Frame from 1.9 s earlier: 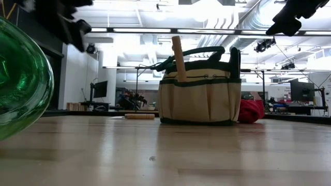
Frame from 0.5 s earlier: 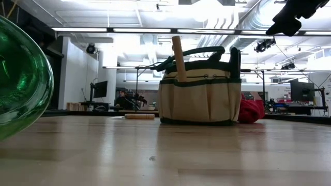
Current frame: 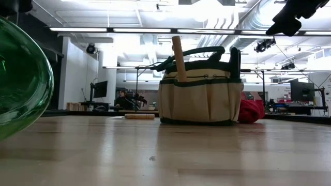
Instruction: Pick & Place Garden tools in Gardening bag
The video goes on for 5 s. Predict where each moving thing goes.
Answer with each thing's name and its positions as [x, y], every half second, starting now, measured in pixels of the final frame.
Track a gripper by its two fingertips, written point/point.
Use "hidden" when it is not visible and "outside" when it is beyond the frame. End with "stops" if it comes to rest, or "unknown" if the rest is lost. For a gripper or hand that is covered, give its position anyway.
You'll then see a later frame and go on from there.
green spray bottle: [16, 78] [16, 75] [16, 73] [72, 51] [129, 30] [161, 31] [187, 38] [212, 45] [206, 55] [200, 65] hidden
robot's left gripper: outside outside outside [35, 61]/[9, 53] [120, 50]/[117, 47] [152, 50]/[153, 51] [183, 48]/[183, 49] [194, 59]/[194, 61] [184, 69]/[183, 71] [179, 71]/[178, 74] [179, 70]/[177, 75]

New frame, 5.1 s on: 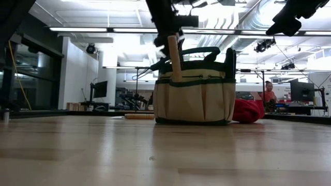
robot's left gripper: [181, 65]/[179, 70] [192, 62]/[192, 62] [203, 72]/[203, 72] [205, 90]/[205, 90] [203, 66]/[203, 66] [185, 48]/[185, 48] [167, 31]/[167, 31] [144, 34]/[144, 34] [127, 35]/[127, 35] [117, 38]/[117, 38] [117, 39]/[117, 39]
robot's right gripper: [273, 21]/[266, 33] [273, 21]/[266, 33] [273, 22]/[266, 33] [273, 22]/[266, 33] [273, 22]/[266, 33] [270, 26]/[264, 35] [267, 28]/[263, 36] [259, 25]/[262, 38] [244, 68]/[252, 72] [249, 90]/[266, 93] [245, 101]/[263, 103]

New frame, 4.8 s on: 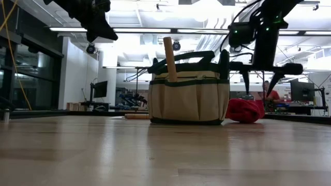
beige and green gardening bag: [189, 91] [189, 91] [189, 91] [189, 91] [189, 91] [189, 91] [189, 91] [189, 91] [189, 91] [191, 91] [197, 91]
red cloth gloves: [245, 111] [244, 111] [241, 111] [241, 111] [242, 111] [241, 91] [216, 67] [191, 43] [181, 54] [180, 62] [182, 69]
robot's left gripper: [117, 39]/[117, 39] [115, 40]/[115, 40] [114, 39]/[114, 39] [114, 38]/[114, 38] [114, 38]/[114, 38] [114, 38]/[114, 38] [114, 38]/[114, 38] [113, 38]/[113, 38] [110, 41]/[110, 41] stops
robot's right gripper: [249, 95]/[266, 98] [244, 108]/[261, 110] [241, 108]/[258, 111] [240, 108]/[256, 111] [250, 110]/[251, 110] [247, 88]/[248, 88] [219, 32]/[220, 32] [188, 36]/[188, 36] [177, 49]/[177, 49] [178, 61]/[178, 61] [177, 72]/[178, 72]

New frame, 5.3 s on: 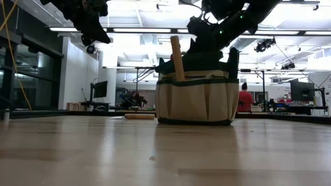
beige and green gardening bag: [197, 91] [197, 91] [197, 91] [197, 91] [197, 91] [197, 91] [197, 91] [196, 91] [193, 92] [187, 93] [183, 94]
red cloth gloves: [182, 69] [182, 69] [182, 69] [182, 69] [182, 69] [182, 69] [182, 69] [181, 69] [178, 69] [172, 70] [169, 71]
robot's left gripper: [109, 42]/[109, 42] [109, 42]/[109, 42] [107, 43]/[107, 43] [101, 45]/[101, 45] [96, 47]/[96, 47] [91, 49]/[91, 49] [88, 50]/[88, 50] [87, 51]/[87, 51] [86, 50]/[86, 50] [84, 50]/[84, 50] [83, 50]/[83, 50]
robot's right gripper: [177, 66]/[179, 69] [184, 53]/[192, 66] [192, 7]/[198, 28] outside/[203, 19] [195, 27]/[210, 39] [194, 19]/[211, 30] [200, 38]/[220, 47] [205, 49]/[223, 57] [200, 63]/[216, 71] [194, 59]/[207, 68] [194, 68]/[206, 75]

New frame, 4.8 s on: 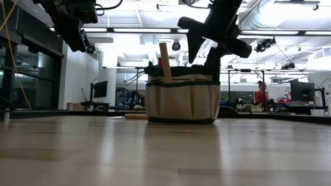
beige and green gardening bag: [183, 94] [184, 94] [185, 94] [183, 93] [203, 80] [252, 85] [258, 86] stops
red cloth gloves: [169, 71] [168, 71] [167, 70] [163, 65] [183, 39] hidden [267, 57] stops
robot's left gripper: [84, 50]/[84, 50] [83, 50]/[83, 50] [83, 50]/[83, 50] [83, 49]/[83, 49] [82, 45]/[82, 45] [88, 43]/[88, 43] [92, 42]/[92, 42] [92, 42]/[92, 42] [92, 41]/[92, 41] [109, 46]/[108, 42] [132, 68]/[133, 63]
robot's right gripper: [193, 64]/[205, 72] [198, 74]/[210, 80] [207, 78]/[208, 79] [210, 81]/[211, 81] [232, 65]/[232, 65] [241, 69]/[241, 69] [250, 81]/[250, 82] [249, 79]/[250, 80] [247, 60]/[252, 66] [251, 43]/[256, 50] [259, 29]/[264, 36]

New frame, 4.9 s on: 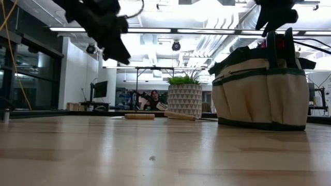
wooden-handled trowel: [131, 117] [131, 117] [131, 117] [131, 117] [131, 117] [131, 117] [131, 117] [131, 117] [131, 115] [131, 107] [150, 84]
robot's left gripper: [128, 63]/[128, 57] [139, 81]/[140, 78] [147, 85]/[148, 83] [147, 99]/[147, 99] [147, 108]/[146, 107] [145, 116]/[144, 116] [152, 114]/[151, 114] [150, 118]/[150, 118] [149, 119]/[149, 119] [150, 108]/[150, 107] [168, 69]/[168, 67]
robot's right gripper: [257, 31]/[263, 38] [261, 26]/[266, 32] [260, 26]/[265, 33] [260, 26]/[265, 33] [259, 25]/[264, 32] [258, 25]/[263, 32] [256, 24]/[261, 31] stops

